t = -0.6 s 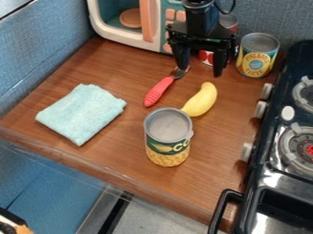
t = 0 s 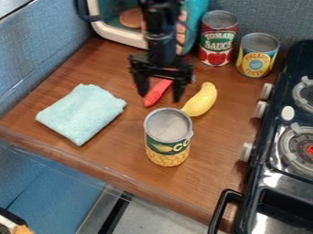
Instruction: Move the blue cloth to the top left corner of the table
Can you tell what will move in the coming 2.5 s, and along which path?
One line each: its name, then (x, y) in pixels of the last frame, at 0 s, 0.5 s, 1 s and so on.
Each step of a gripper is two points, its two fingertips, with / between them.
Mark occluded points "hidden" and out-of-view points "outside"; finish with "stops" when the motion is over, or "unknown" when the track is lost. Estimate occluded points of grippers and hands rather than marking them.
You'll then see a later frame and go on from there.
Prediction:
light blue cloth: (81, 113) (81, 113) (81, 113) (87, 104) (97, 90) (106, 78)
black robot gripper: (143, 96)/(177, 102) (100, 101)/(130, 111) (77, 112)/(105, 121) (74, 107)/(102, 115) (86, 92)/(113, 98) (95, 79)/(121, 84)

